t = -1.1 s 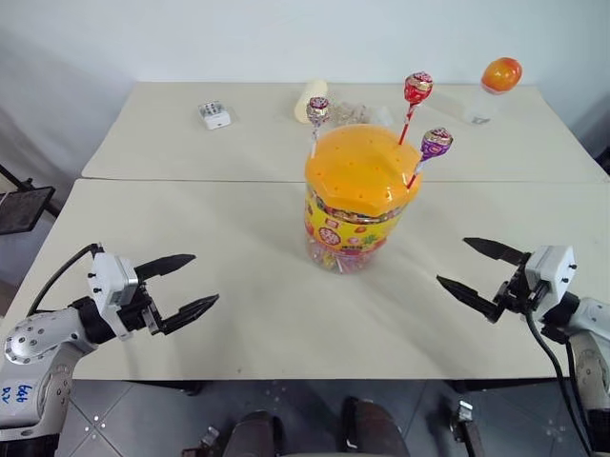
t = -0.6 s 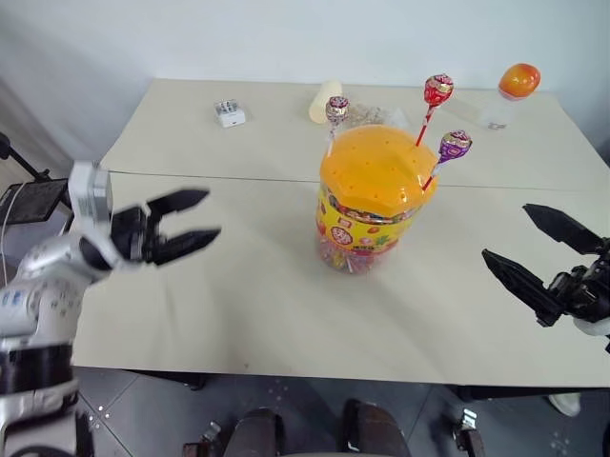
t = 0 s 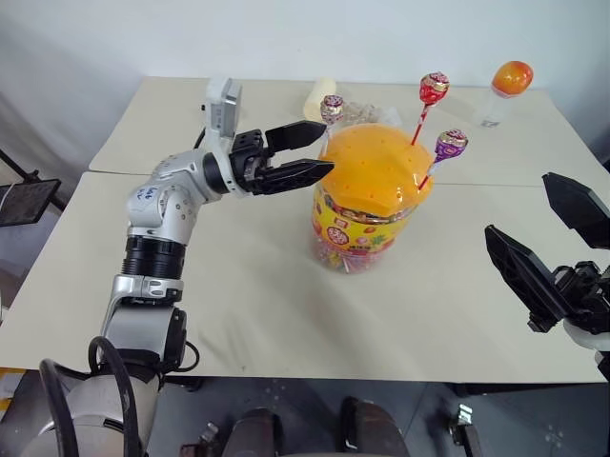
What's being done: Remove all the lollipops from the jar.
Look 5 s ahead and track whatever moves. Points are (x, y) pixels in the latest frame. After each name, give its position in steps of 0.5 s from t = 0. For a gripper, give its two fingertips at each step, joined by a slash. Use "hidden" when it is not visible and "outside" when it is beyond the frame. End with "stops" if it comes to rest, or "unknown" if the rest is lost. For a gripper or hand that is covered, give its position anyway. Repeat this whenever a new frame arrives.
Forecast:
brown and white lollipop: (330, 119) (335, 119) hidden (155, 256) (161, 283) stops
purple lollipop: (446, 152) (451, 154) (443, 153) (454, 155) (447, 153) (447, 153) (447, 153) (467, 194) (494, 268) (491, 300) (480, 315)
left gripper: (327, 126)/(335, 165) (338, 133)/(342, 141) (245, 64)/(247, 67) (154, 262)/(161, 265) (158, 263)/(179, 276) (202, 216)/(219, 245) (246, 169)/(259, 213) (268, 176)/(276, 228) (283, 198)/(286, 256) (281, 181)/(287, 234) (267, 135)/(279, 174)
right gripper: (543, 175)/(486, 227) (540, 181)/(482, 230) (480, 205)/(442, 266) (412, 259)/(403, 326) (426, 236)/(412, 292) (424, 205)/(414, 238) (423, 174)/(416, 184) (457, 202)/(448, 210) (509, 266)/(494, 276) (498, 223)/(476, 237) (414, 118)/(395, 136)

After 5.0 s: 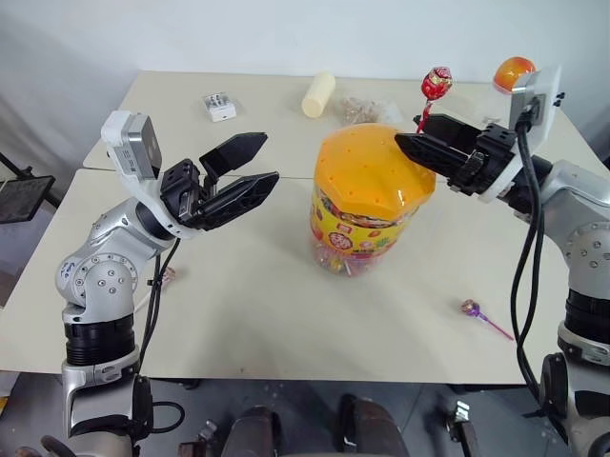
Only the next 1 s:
red lollipop: (433, 95) (516, 65) (545, 190)
left gripper: (267, 135)/(279, 174) (279, 162)/(289, 209) (296, 206)/(298, 261)
right gripper: (414, 118)/(395, 136) (481, 92)/(474, 99) (527, 209)/(522, 214)

